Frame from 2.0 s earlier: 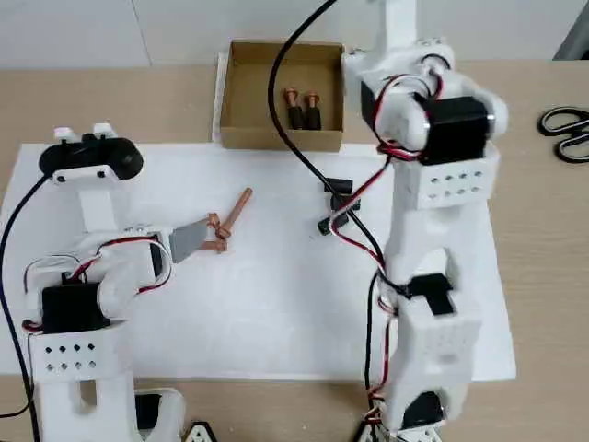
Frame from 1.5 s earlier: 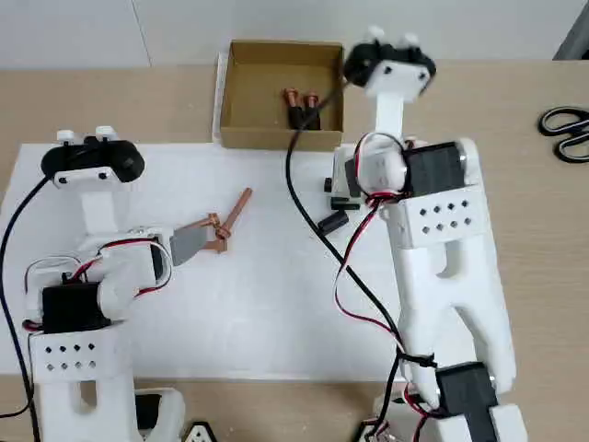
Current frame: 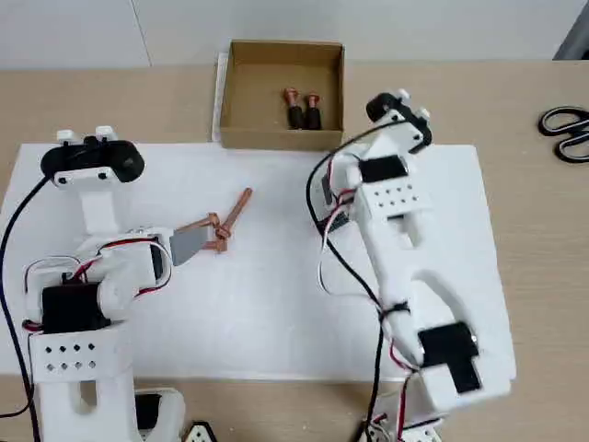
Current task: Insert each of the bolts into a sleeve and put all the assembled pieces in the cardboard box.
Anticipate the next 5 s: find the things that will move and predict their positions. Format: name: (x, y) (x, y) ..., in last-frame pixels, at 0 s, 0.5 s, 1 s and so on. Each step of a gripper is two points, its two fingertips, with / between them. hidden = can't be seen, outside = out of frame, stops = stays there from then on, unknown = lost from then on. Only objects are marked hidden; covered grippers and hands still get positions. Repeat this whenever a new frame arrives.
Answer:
left gripper: (205, 227)/(207, 234) (205, 227)/(207, 234) (205, 228)/(207, 236) (206, 225)/(208, 233) (207, 218)/(209, 227) (205, 213)/(208, 223) (191, 213)/(199, 226) (195, 206)/(205, 224) (196, 207)/(205, 228) (194, 213)/(204, 233) (190, 213)/(196, 224)
right gripper: (333, 216)/(327, 191) (334, 224)/(325, 202) (334, 227)/(327, 211) (336, 222)/(330, 207) (340, 212)/(335, 197) (342, 205)/(339, 189) stops

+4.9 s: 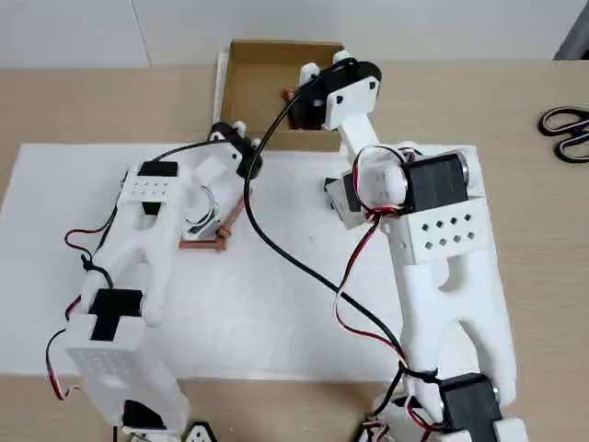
copper bolt: hidden hidden (155, 157) (135, 180) (150, 188) (191, 180) (254, 166) (299, 159) (319, 172) (333, 190) (333, 184)
black sleeve: hidden hidden hidden hidden hidden hidden (375, 238) (350, 241) (343, 243) stops
left gripper: (194, 220)/(200, 231) (174, 187)/(183, 194) (154, 154)/(165, 157) (128, 176)/(144, 177) (142, 185)/(159, 185) (183, 176)/(201, 175) (247, 164)/(265, 164) (291, 157)/(310, 157) (310, 170)/(330, 171) (325, 188)/(345, 189) (324, 183)/(344, 184)
right gripper: (342, 205)/(339, 190) (342, 205)/(339, 189) (342, 205)/(339, 189) (343, 204)/(339, 189) (347, 214)/(351, 201) (353, 231)/(371, 222) (361, 239)/(384, 233) (338, 245)/(361, 239) (332, 246)/(355, 240) stops

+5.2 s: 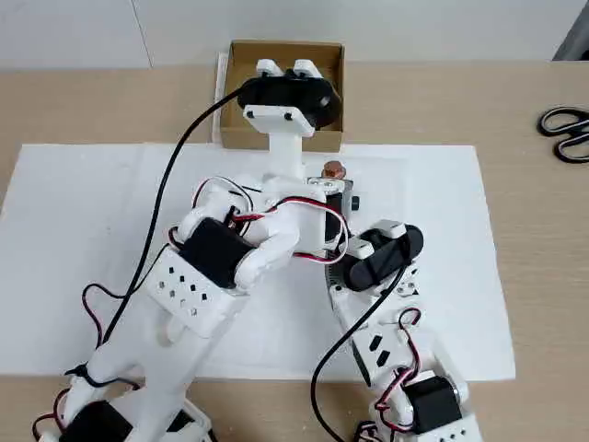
copper bolt: (332, 182) (331, 194) (331, 206) (335, 220) (340, 236) (339, 238) hidden hidden hidden hidden hidden
black sleeve: (341, 244) hidden hidden hidden hidden (345, 230) (357, 190) hidden hidden hidden hidden
assembled bolt and sleeve: hidden hidden (294, 110) (294, 110) (294, 110) (294, 110) (294, 110) (294, 110) (294, 110) (287, 110) (279, 111)
assembled bolt and sleeve: hidden hidden (312, 112) (312, 112) (312, 112) (312, 112) (312, 112) (312, 112) hidden hidden (295, 114)
left gripper: (323, 180)/(344, 181) (323, 193)/(343, 195) (322, 205)/(342, 208) (325, 219)/(346, 224) (315, 231)/(338, 241) (259, 216)/(284, 226) (171, 192)/(197, 195) (124, 193)/(148, 193) stops
right gripper: (330, 248)/(353, 242) (329, 249)/(352, 243) (327, 249)/(350, 244) (330, 248)/(353, 243) (331, 246)/(354, 241) (335, 231)/(357, 225) (348, 193)/(369, 188) (314, 104)/(332, 97) (307, 113)/(326, 107) (311, 113)/(332, 106) (321, 108)/(346, 97)

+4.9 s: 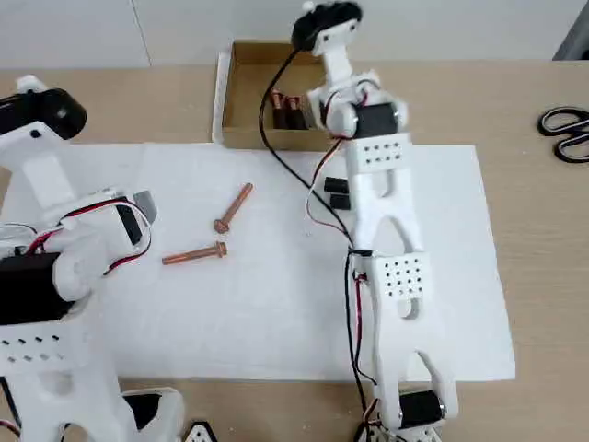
left gripper: (124, 193)/(148, 193) (124, 193)/(148, 193) (124, 193)/(148, 193) (128, 198)/(152, 200) (133, 204)/(156, 208) stops
right gripper: (316, 110)/(341, 99) (341, 99)/(364, 85) (364, 135)/(383, 114) (357, 221)/(372, 199) (358, 218)/(366, 193) (348, 209)/(353, 184) (344, 209)/(348, 184) (342, 210)/(346, 185) (342, 212)/(346, 188) (348, 212)/(352, 192) (349, 211)/(357, 193)

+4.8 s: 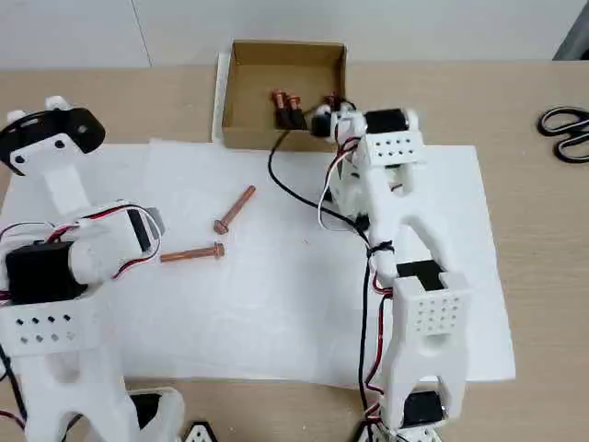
left gripper: (133, 205)/(157, 210) (133, 205)/(157, 210) (135, 206)/(158, 212) (144, 202)/(164, 211) (162, 195)/(176, 210) (180, 219)/(191, 239) (192, 235)/(201, 258) (196, 239)/(203, 256) (198, 237)/(203, 248) (194, 220)/(202, 229) (191, 195)/(204, 198)
right gripper: (349, 210)/(356, 192) (349, 213)/(358, 196) (354, 213)/(364, 198) (363, 207)/(374, 193) (370, 198)/(384, 185) (370, 203)/(384, 190) (370, 206)/(384, 193) (370, 206)/(384, 193) (370, 206)/(384, 193) (367, 210)/(382, 198) (361, 219)/(378, 209)

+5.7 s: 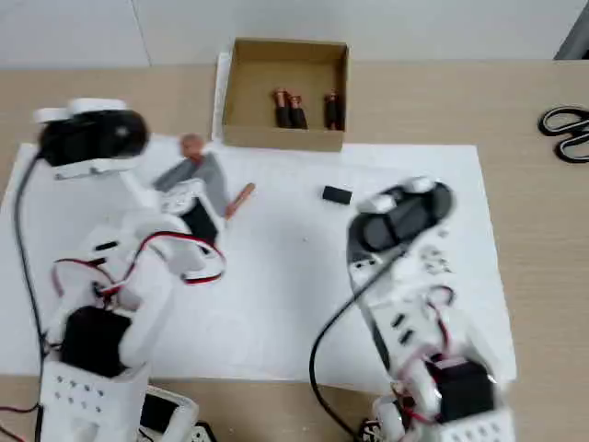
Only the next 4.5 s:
copper bolt: (194, 160) (257, 161) (276, 171) (277, 171) (272, 170) (262, 169) (260, 170) (274, 177) (290, 180) (295, 181)
left gripper: (188, 160)/(208, 156) (250, 159)/(270, 157) (268, 170)/(289, 168) (270, 169)/(290, 167) (264, 168)/(284, 167) (255, 168)/(274, 168) (253, 168)/(272, 168) (267, 176)/(286, 176) (282, 178)/(302, 179) (287, 179)/(307, 180)
right gripper: (352, 231)/(373, 225) (318, 235)/(338, 226) (300, 239)/(320, 230) (300, 239)/(320, 230) (298, 241)/(319, 231) (296, 242)/(317, 233) (296, 242)/(316, 232) (296, 238)/(316, 229) (297, 234)/(317, 224) (300, 233)/(320, 224)

